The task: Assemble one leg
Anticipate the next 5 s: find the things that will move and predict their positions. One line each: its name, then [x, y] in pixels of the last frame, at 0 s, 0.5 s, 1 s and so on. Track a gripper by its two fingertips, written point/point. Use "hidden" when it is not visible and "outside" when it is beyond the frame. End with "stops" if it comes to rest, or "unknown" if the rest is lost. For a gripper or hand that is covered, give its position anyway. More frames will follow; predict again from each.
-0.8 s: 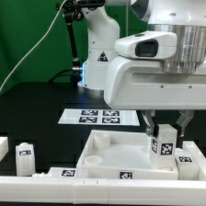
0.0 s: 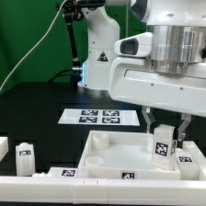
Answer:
gripper: [157, 134]/[174, 138] [157, 133]/[174, 141] [149, 132]/[186, 142] [146, 136]/[188, 139] [147, 137]/[184, 136] [155, 137]/[176, 136] [157, 137]/[175, 137] [155, 136]/[172, 140] [157, 134]/[173, 141] [149, 133]/[185, 143] [151, 135]/[192, 139]

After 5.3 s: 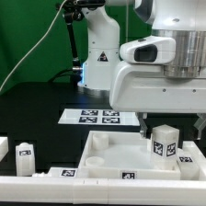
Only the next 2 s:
white table leg with tags: [165, 147] [165, 148] [165, 148] [162, 148] [157, 148]
white table leg with tags: [187, 164] [187, 164] [187, 164] [188, 167] [188, 171]
gripper: [151, 138]/[189, 138] [151, 140]/[180, 138] [158, 140]/[174, 139] [157, 139]/[175, 140] [152, 139]/[168, 142]

